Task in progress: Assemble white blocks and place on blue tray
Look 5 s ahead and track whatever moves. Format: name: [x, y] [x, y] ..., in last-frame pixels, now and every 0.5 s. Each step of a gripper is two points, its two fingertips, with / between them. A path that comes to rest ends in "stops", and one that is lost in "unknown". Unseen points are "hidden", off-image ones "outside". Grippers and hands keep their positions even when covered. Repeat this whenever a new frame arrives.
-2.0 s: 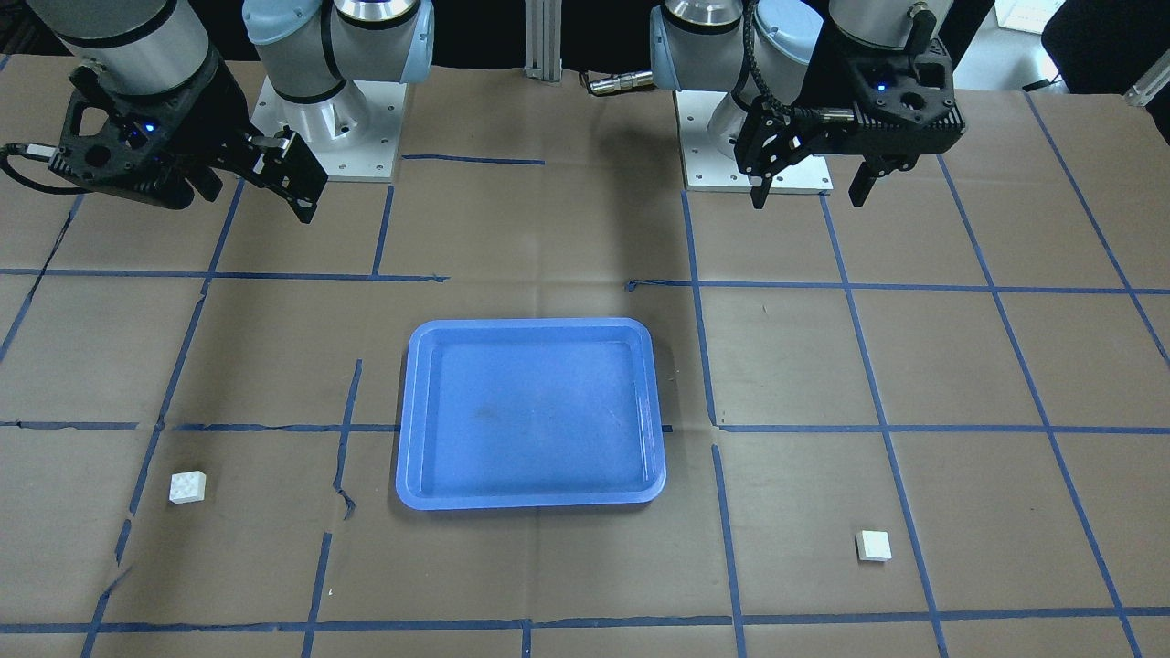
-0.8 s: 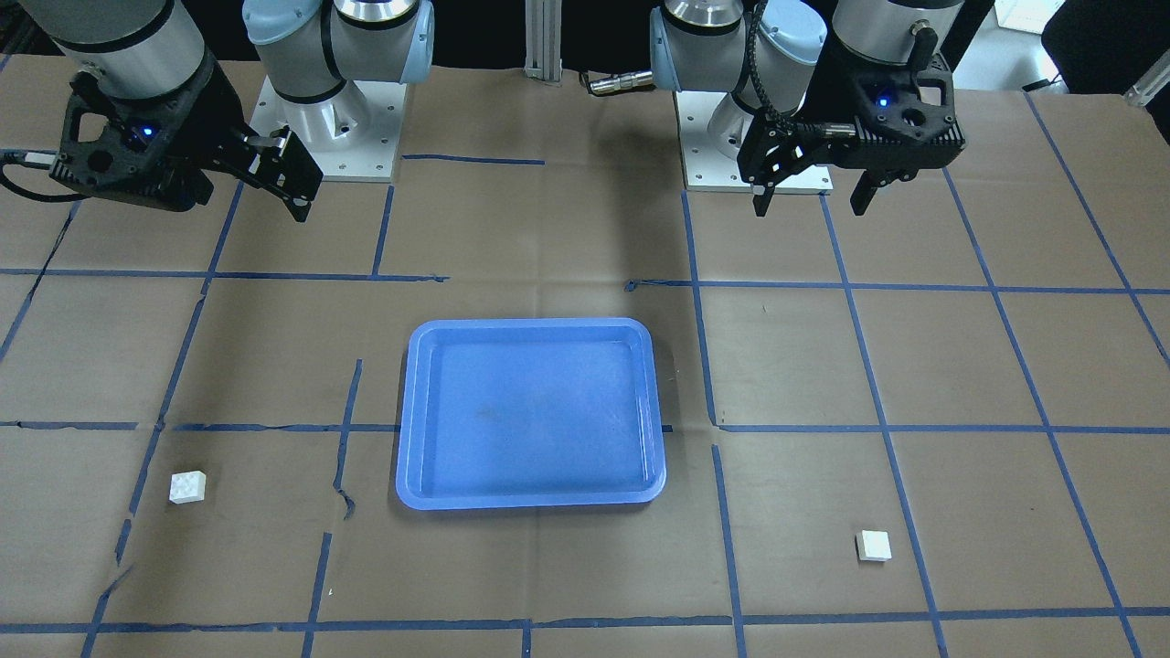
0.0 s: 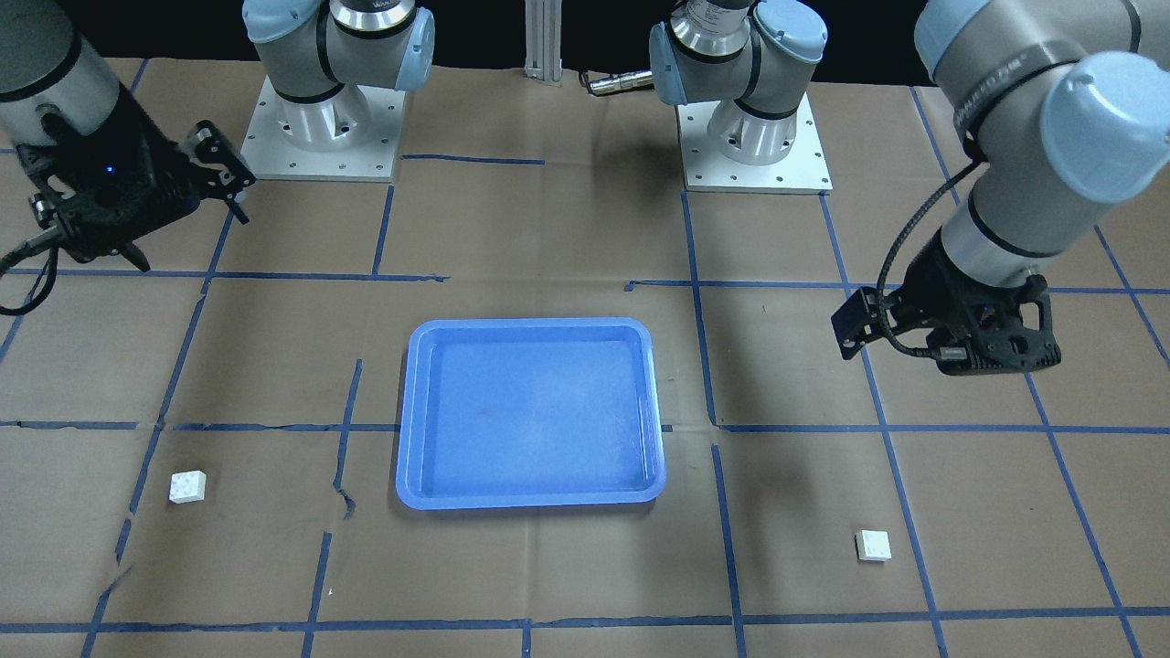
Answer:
white block: [874, 545] [874, 545] [874, 545] [874, 545] [874, 545] [874, 545] hidden hidden hidden hidden [546, 399]
robot's left gripper: [926, 349]/[846, 352] [923, 473]/[849, 466] [924, 531]/[856, 525] [921, 547]/[855, 541] [908, 553]/[856, 549] [887, 548]/[862, 546] [839, 540]/[813, 532] [717, 493]/[696, 472] [597, 432]/[588, 408] [558, 406]/[554, 383] [535, 396]/[534, 373]
robot's right gripper: [242, 217]/[151, 258] [143, 261]/[81, 335] [66, 328]/[39, 410] [100, 386]/[82, 463] [154, 433]/[145, 504] [177, 459]/[170, 527] [180, 459]/[172, 527] [184, 472]/[179, 516] [183, 482]/[180, 510] [180, 485]/[175, 512] [175, 464]/[166, 493]

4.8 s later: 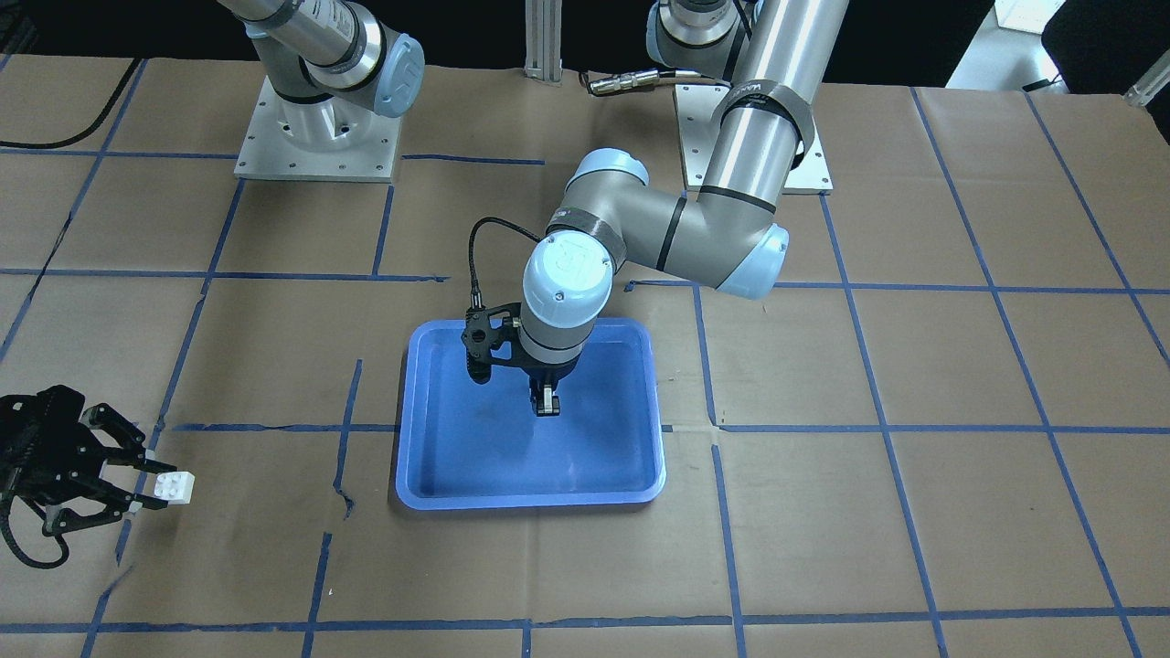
white block: [174, 488] [197, 438] [221, 387] [253, 373] [298, 369] [370, 383] [442, 397] [478, 402] [495, 401] [507, 399] [511, 394]
robot's left gripper: [539, 397]/[537, 374] [534, 398]/[533, 375] [536, 401]/[534, 374] [538, 414]/[533, 354] [580, 372]/[566, 306] [674, 284]/[641, 216] [762, 231]/[699, 177] [802, 208]/[719, 176] [830, 195]/[742, 183] stops
robot's right gripper: [172, 475]/[164, 504] [192, 427]/[182, 456] [221, 377]/[211, 404] [258, 351]/[250, 377] [293, 355]/[286, 380] [349, 364]/[343, 389] [436, 381]/[433, 406] [493, 400]/[490, 424] [498, 394]/[496, 418] [508, 385]/[506, 408] [511, 379]/[510, 402]

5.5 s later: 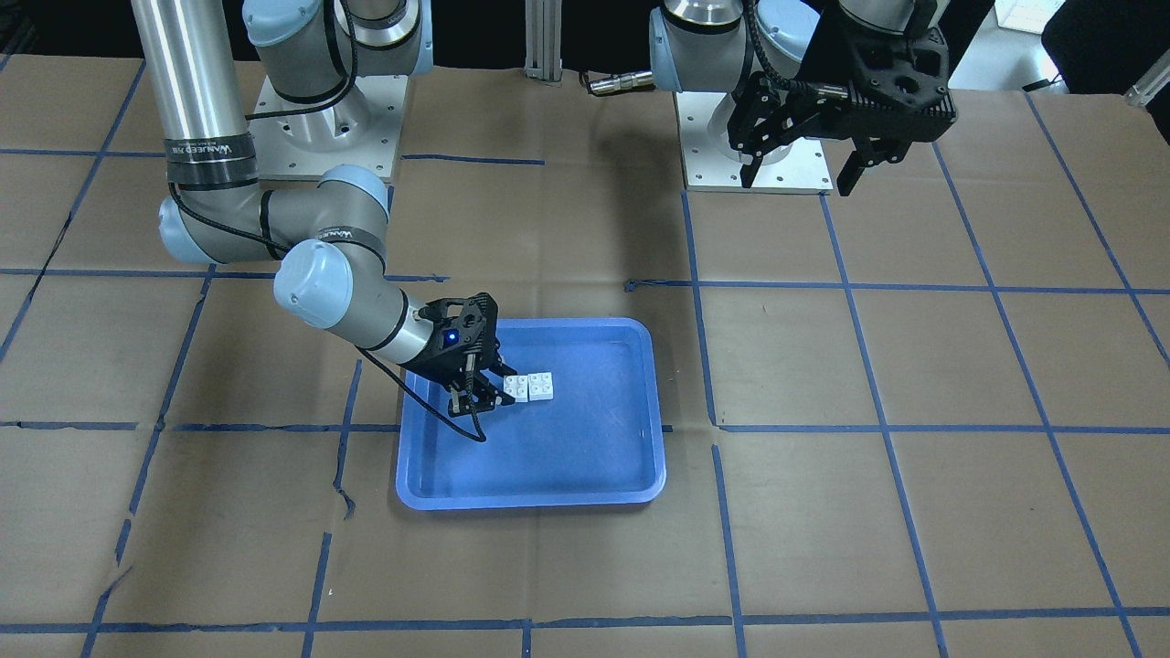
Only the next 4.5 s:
robot's right gripper: [512, 377]/[510, 400] [512, 377]/[510, 399] [513, 375]/[510, 398] [512, 371]/[510, 402] [513, 370]/[509, 402] [509, 356]/[496, 412] [487, 340]/[459, 400] [443, 321]/[391, 373] [382, 308]/[305, 335] [336, 253]/[249, 258]

